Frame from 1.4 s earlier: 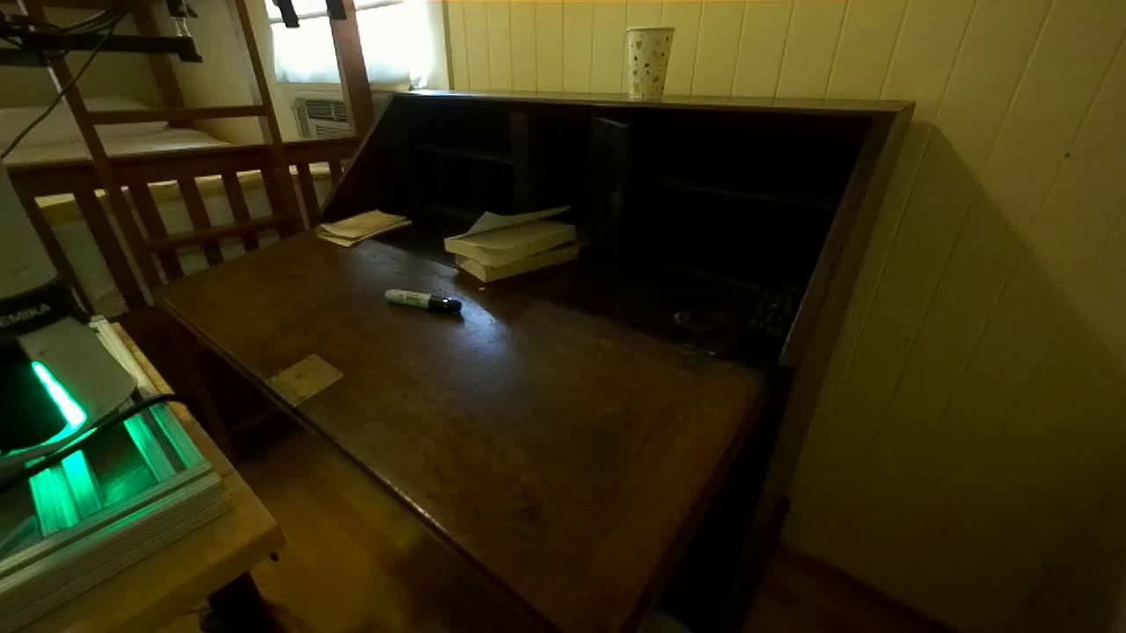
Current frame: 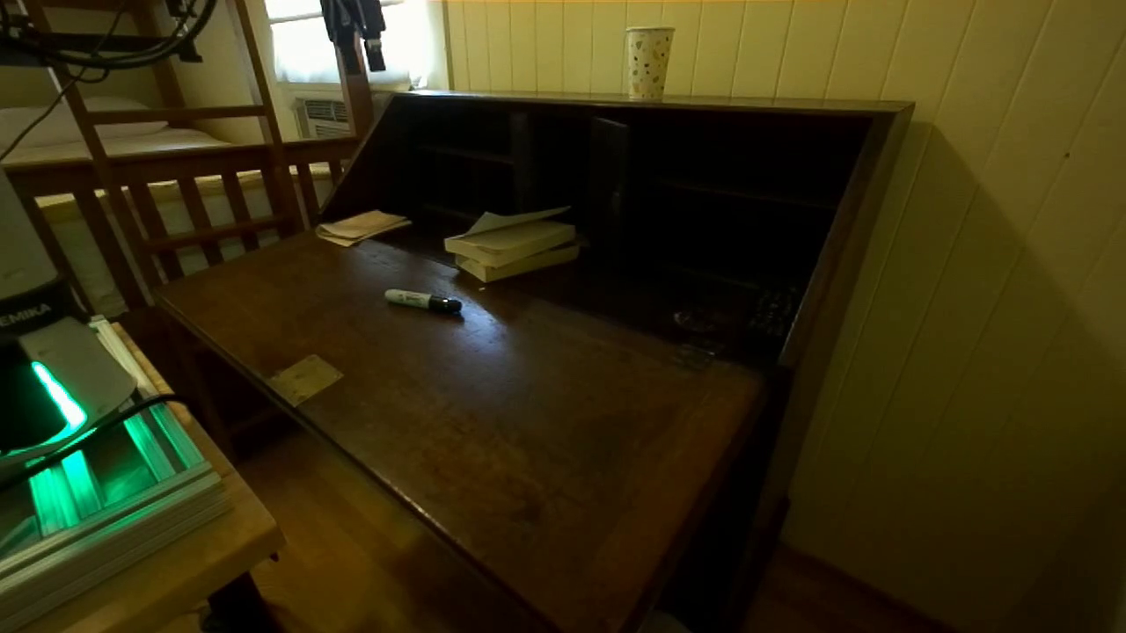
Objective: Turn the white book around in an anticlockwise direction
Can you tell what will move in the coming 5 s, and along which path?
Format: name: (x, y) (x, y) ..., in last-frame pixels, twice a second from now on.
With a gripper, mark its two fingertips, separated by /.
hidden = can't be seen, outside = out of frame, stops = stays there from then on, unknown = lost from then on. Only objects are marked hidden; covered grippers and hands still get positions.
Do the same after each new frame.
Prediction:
gripper: (381, 70)/(358, 74) (420, 131)/(402, 128) (428, 145)/(410, 142) (437, 157)/(428, 154) (463, 198)/(465, 190) (483, 227)/(489, 211) (495, 238)/(500, 229) (498, 233)/(498, 232) (493, 234)/(493, 234) stops

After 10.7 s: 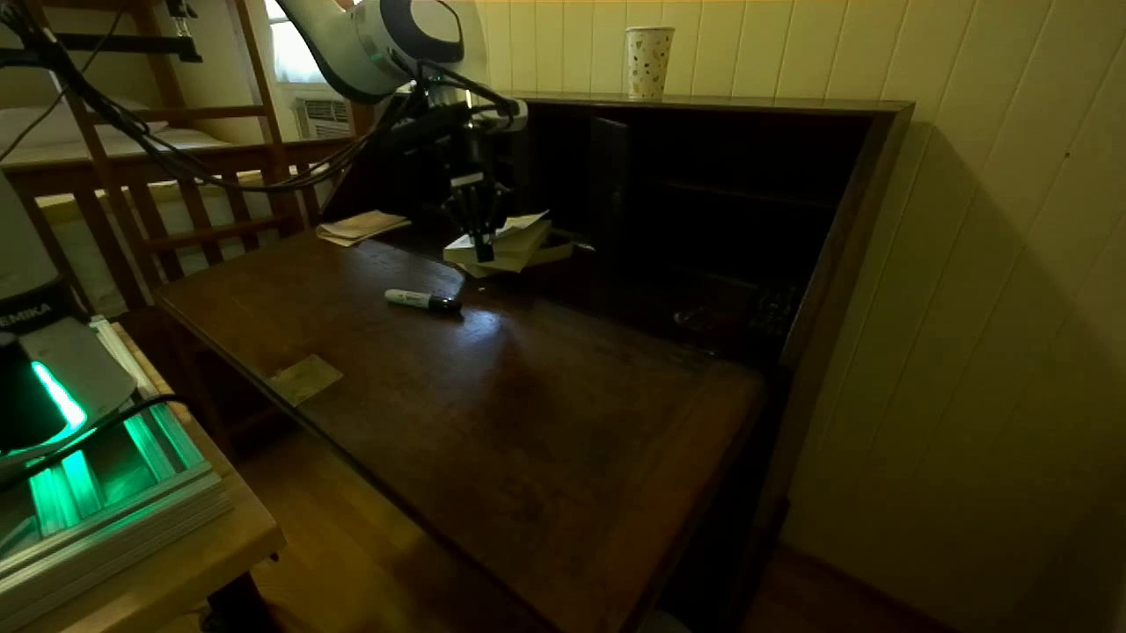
gripper: (490, 259)/(489, 259) (507, 275)/(507, 275) (510, 272)/(510, 272) (527, 262)/(527, 262) (536, 258)/(536, 257) (540, 256)/(540, 256) (554, 250)/(554, 250) (564, 231)/(564, 231) (538, 180)/(537, 180) (498, 173)/(498, 173) (476, 187)/(476, 187)

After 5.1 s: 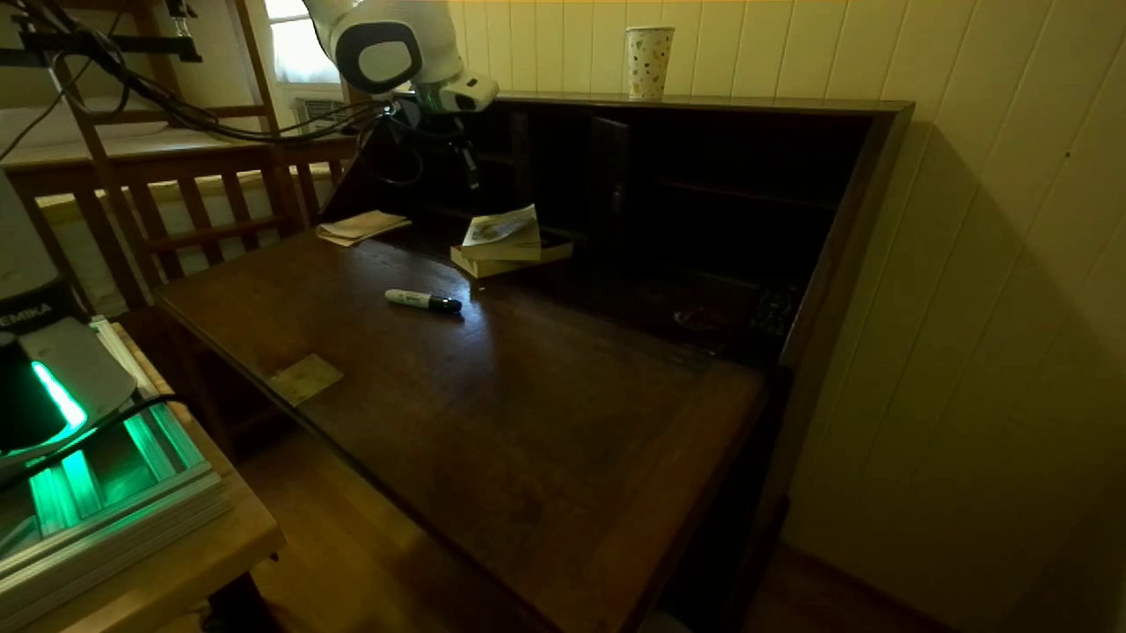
gripper: (476, 194)/(476, 194) (485, 206)/(485, 206) (485, 221)/(485, 221) (481, 225)/(481, 225) (467, 228)/(466, 227) (459, 236)/(459, 236) (448, 240)/(448, 240) (440, 239)/(440, 238) (455, 204)/(454, 204) (482, 222)/(482, 222) (507, 252)/(507, 252)

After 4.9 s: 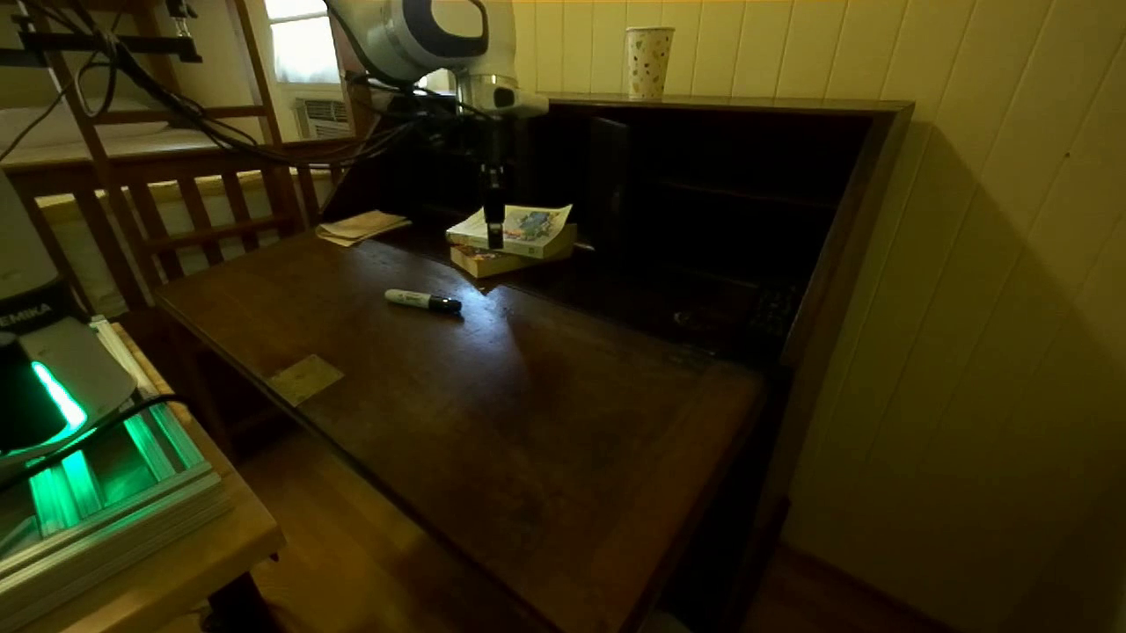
gripper: (498, 246)/(498, 246) (531, 252)/(531, 252) (547, 245)/(547, 245) (556, 235)/(556, 235) (558, 236)/(558, 235) (539, 207)/(539, 207) (496, 211)/(496, 211) (486, 226)/(486, 225) (488, 229)/(488, 229) (490, 231)/(490, 231) (500, 236)/(499, 236)

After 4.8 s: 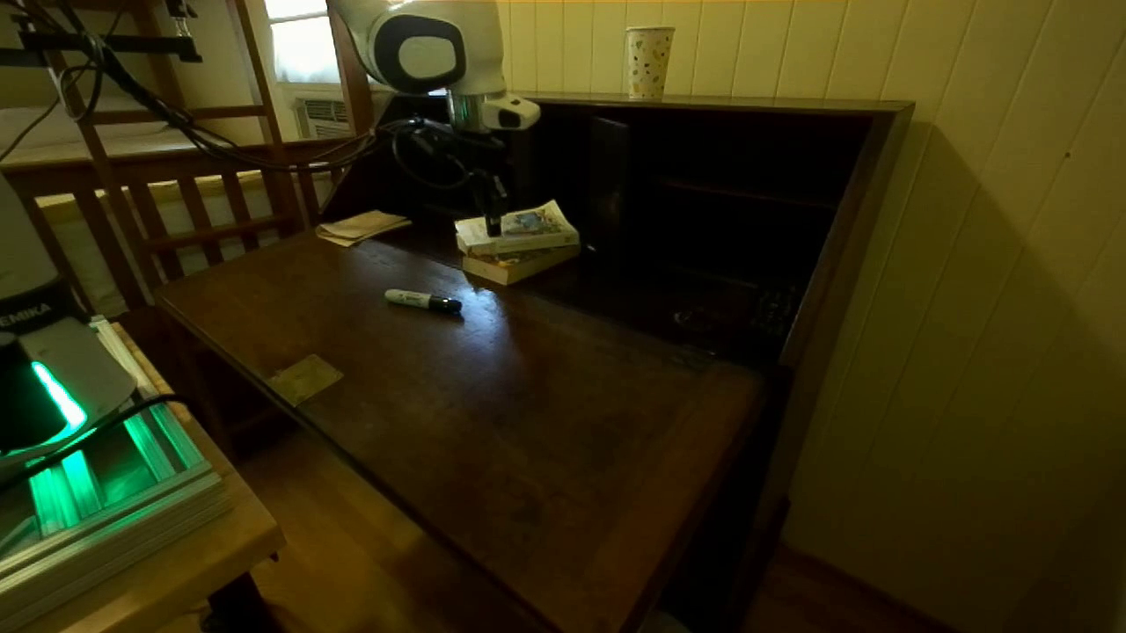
gripper: (495, 234)/(495, 234) (507, 240)/(507, 240) (501, 237)/(500, 237) (482, 222)/(481, 222) (459, 213)/(459, 213) (459, 228)/(459, 228) (464, 243)/(464, 243) (473, 247)/(473, 247) (476, 245)/(475, 245) (471, 211)/(471, 211) (483, 183)/(479, 182)

